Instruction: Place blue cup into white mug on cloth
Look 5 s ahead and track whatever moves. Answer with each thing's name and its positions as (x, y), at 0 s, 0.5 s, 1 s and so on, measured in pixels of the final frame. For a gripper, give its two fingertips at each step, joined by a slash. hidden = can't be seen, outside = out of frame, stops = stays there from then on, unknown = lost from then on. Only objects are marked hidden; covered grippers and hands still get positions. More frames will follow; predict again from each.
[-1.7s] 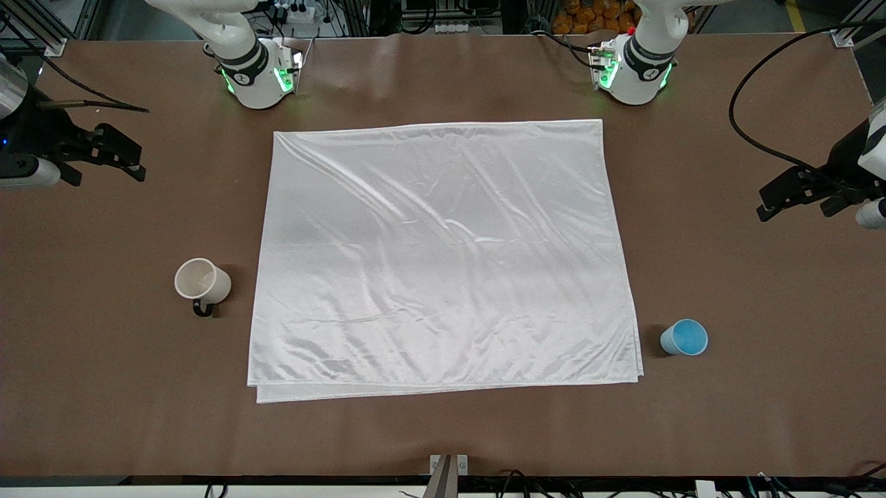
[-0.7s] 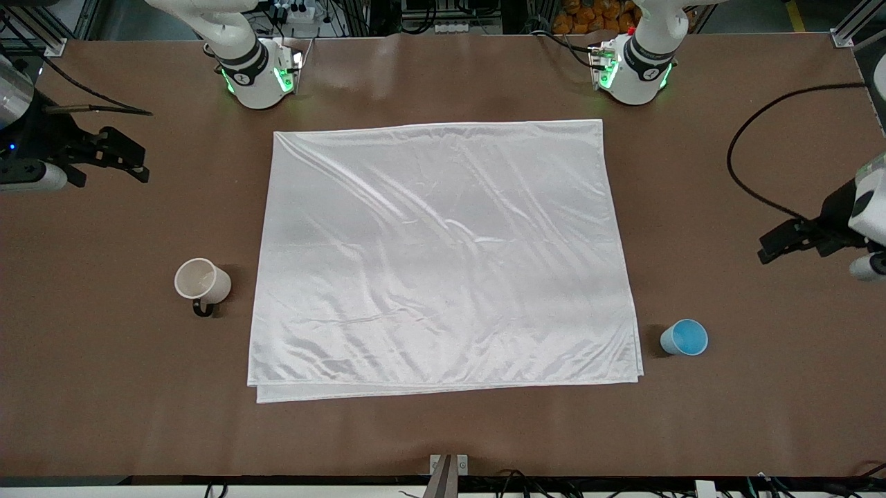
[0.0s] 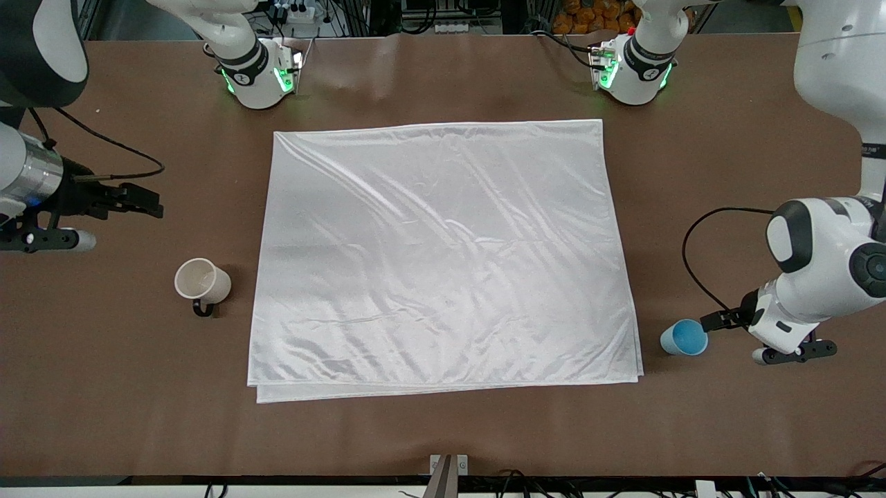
white mug with black handle: (202, 284) (202, 284) (202, 284) (202, 284) (202, 284) (202, 284) (202, 284) (213, 280) (224, 277) (248, 273) (289, 266)
blue cup: (684, 338) (684, 338) (684, 338) (688, 338) (714, 341) (729, 331) (741, 317) (745, 303) (749, 290) (747, 281) (737, 278)
robot's left gripper: (706, 328)/(746, 321) (693, 331)/(731, 325) (692, 332)/(714, 329) (701, 336)/(703, 336) (728, 345)/(730, 345) (745, 333)/(747, 333) (758, 317)/(760, 316) (773, 294)/(776, 294) (769, 289)/(772, 289) (770, 283)/(773, 283) (761, 279)/(764, 279)
robot's right gripper: (109, 214)/(160, 213) (123, 251)/(168, 249) (139, 285)/(180, 279) (154, 304)/(193, 299) (166, 309)/(203, 305) (174, 312)/(209, 308) (191, 310)/(203, 309) (196, 309)/(203, 309) (202, 305)/(210, 304) (248, 304)/(256, 304) (286, 296)/(294, 298)

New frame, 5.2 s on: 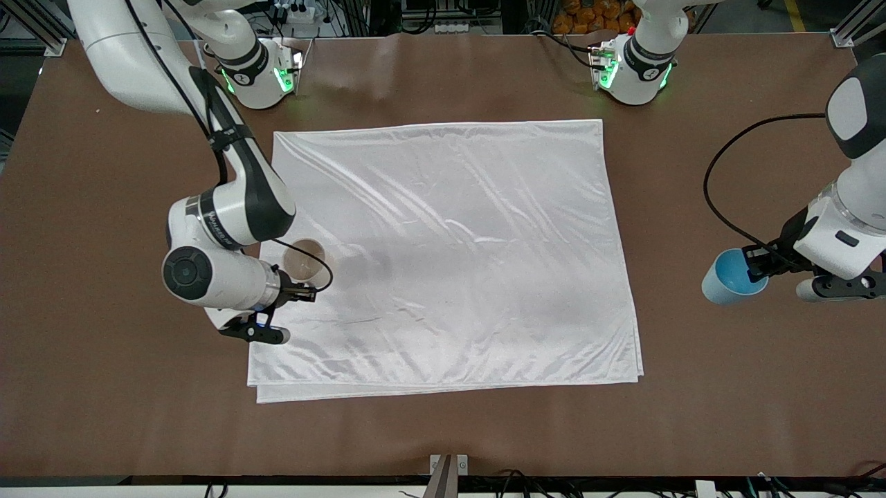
white mug with black handle: (306, 263) (361, 253) (399, 249) (425, 240) stops
blue cup: (732, 277) (700, 274) (642, 266) (613, 269) (590, 267) (544, 253) (503, 246) (461, 238) (427, 233) stops
robot's left gripper: (752, 278)/(754, 278) (717, 274)/(720, 273) (658, 265)/(660, 265) (626, 268)/(628, 267) (605, 264)/(607, 263) (558, 246)/(560, 245) (487, 224)/(490, 223) (455, 222)/(457, 222) (444, 227)/(446, 226) (438, 231)/(440, 230) (438, 231)/(440, 231)
robot's right gripper: (300, 293)/(307, 294) (353, 285)/(361, 286) (390, 282)/(398, 282) (417, 269)/(424, 270) (411, 274)/(429, 276) (381, 287)/(417, 293) (287, 305)/(326, 308) (229, 312)/(268, 311) (220, 307)/(258, 306) (210, 280)/(250, 278) (216, 246)/(258, 244)

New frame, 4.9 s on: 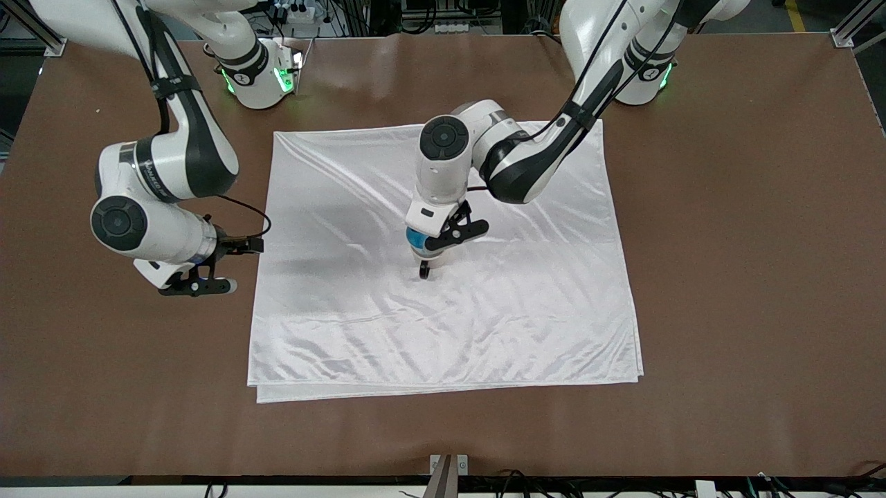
robot's left gripper: (437, 231)/(439, 230) (435, 235)/(447, 230) (420, 240)/(457, 227) (442, 259)/(483, 245) (525, 294)/(569, 278) (648, 328)/(694, 313) (716, 312)/(766, 296) (749, 252)/(804, 233) (750, 213)/(803, 197) (746, 207)/(798, 191) (750, 205)/(802, 191)
robot's right gripper: (214, 250)/(256, 249) (210, 233)/(253, 232) (188, 216)/(233, 215) (155, 205)/(204, 205) (121, 208)/(173, 210) (101, 207)/(155, 209) (78, 195)/(135, 198) (69, 183)/(127, 187) (66, 183)/(126, 184) (81, 185)/(136, 182) (77, 188)/(132, 186)

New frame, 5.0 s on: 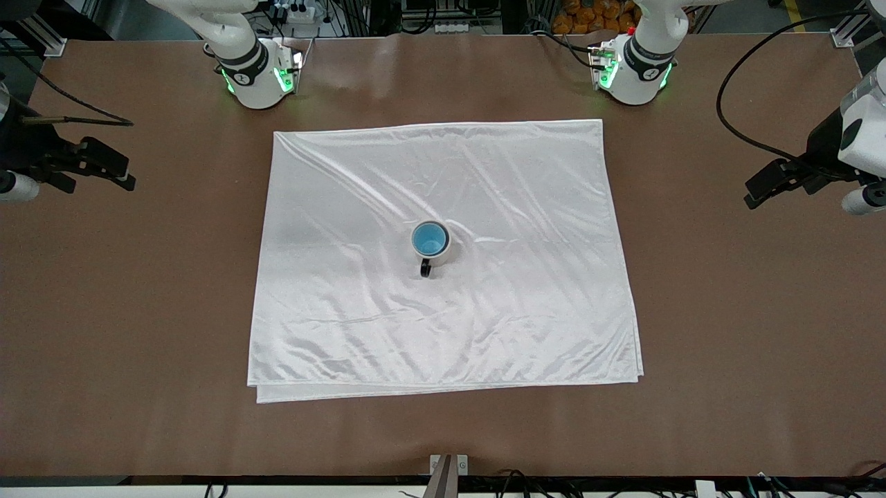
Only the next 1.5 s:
robot's left gripper: (750, 205)/(802, 191) (750, 201)/(807, 193) (754, 198)/(813, 193) (760, 197)/(820, 192)

